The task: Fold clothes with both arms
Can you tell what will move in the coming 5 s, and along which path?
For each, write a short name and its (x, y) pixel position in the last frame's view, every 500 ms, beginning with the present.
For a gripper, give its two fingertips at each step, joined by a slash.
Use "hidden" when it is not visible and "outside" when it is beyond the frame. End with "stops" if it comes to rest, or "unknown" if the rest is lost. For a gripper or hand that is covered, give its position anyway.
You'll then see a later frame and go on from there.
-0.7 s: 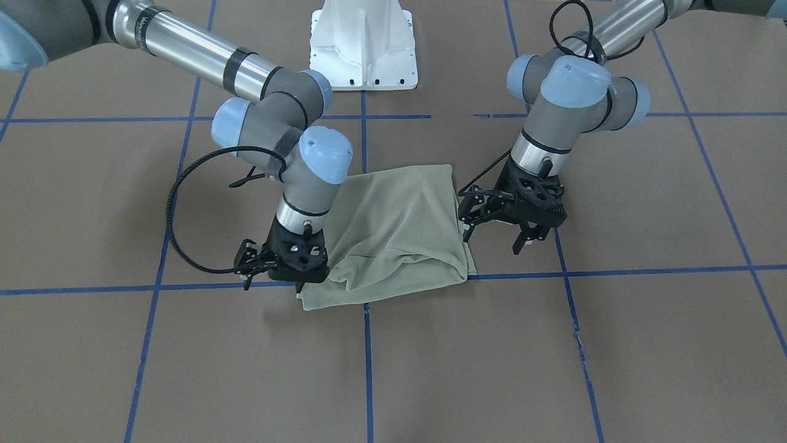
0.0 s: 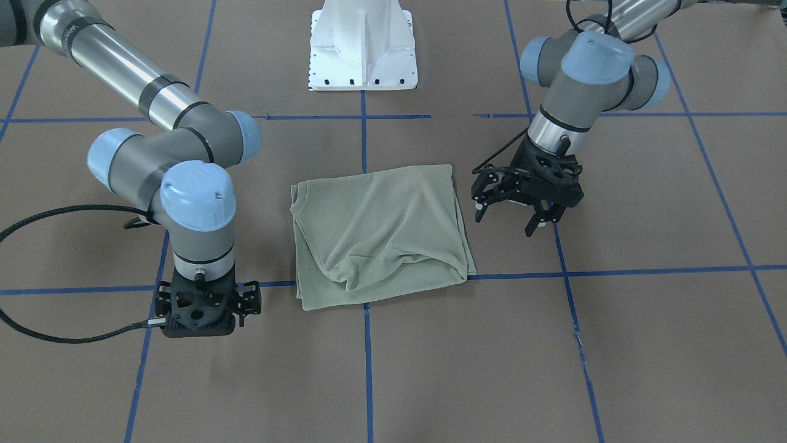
robot's left gripper: (520, 238)/(475, 225) (639, 204)/(586, 189) outside/(759, 154) outside outside outside outside stops
robot's right gripper: (242, 325)/(187, 327) (131, 278)/(66, 286) outside outside outside outside outside stops

